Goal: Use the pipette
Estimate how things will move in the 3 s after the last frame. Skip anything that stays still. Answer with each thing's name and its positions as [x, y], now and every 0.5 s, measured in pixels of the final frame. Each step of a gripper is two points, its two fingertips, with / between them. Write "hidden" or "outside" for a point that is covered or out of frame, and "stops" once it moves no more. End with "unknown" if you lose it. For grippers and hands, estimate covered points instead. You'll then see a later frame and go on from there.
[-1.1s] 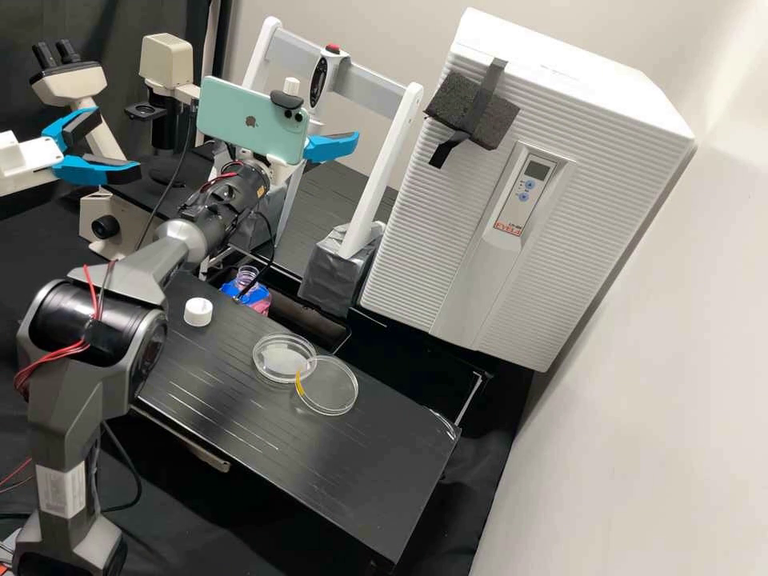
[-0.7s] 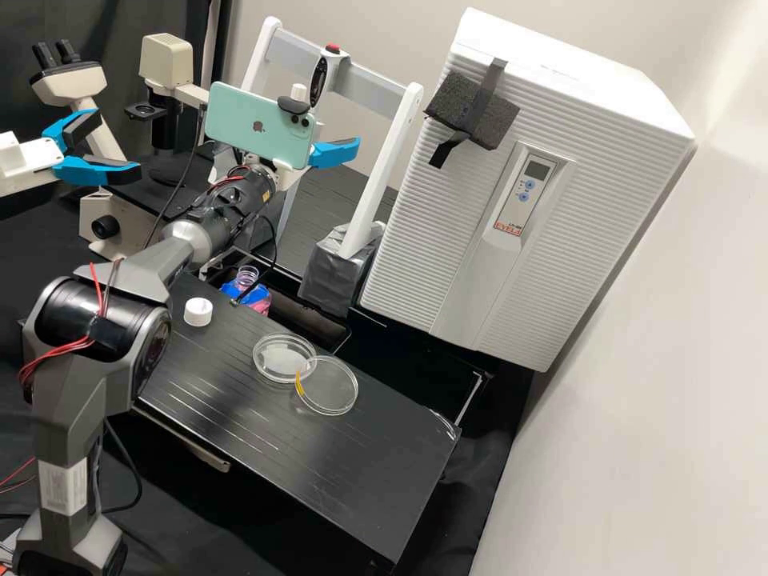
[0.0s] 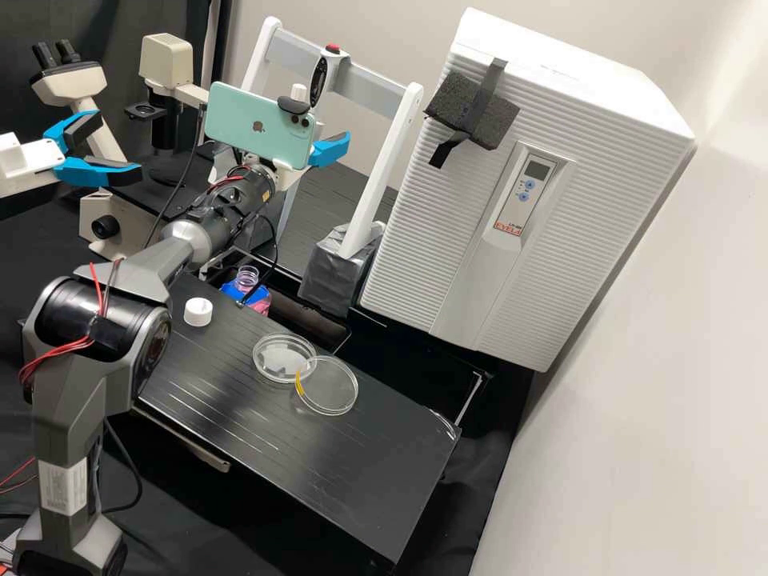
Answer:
white electronic pipette with red button: [308, 139] [308, 139] [308, 139] [304, 137] [302, 127] [306, 111] [292, 150]
robot's left gripper: [120, 170]/[87, 119] [120, 170]/[87, 119] [119, 167]/[85, 118] [118, 164]/[83, 117] [117, 164]/[83, 117] [119, 168]/[85, 121] [133, 200]/[105, 151]
robot's right gripper: [331, 128]/[309, 119] [331, 128]/[309, 119] [330, 128]/[308, 118] [323, 125]/[301, 116] [322, 110]/[299, 101] [331, 97]/[307, 85] [315, 147]/[293, 134]

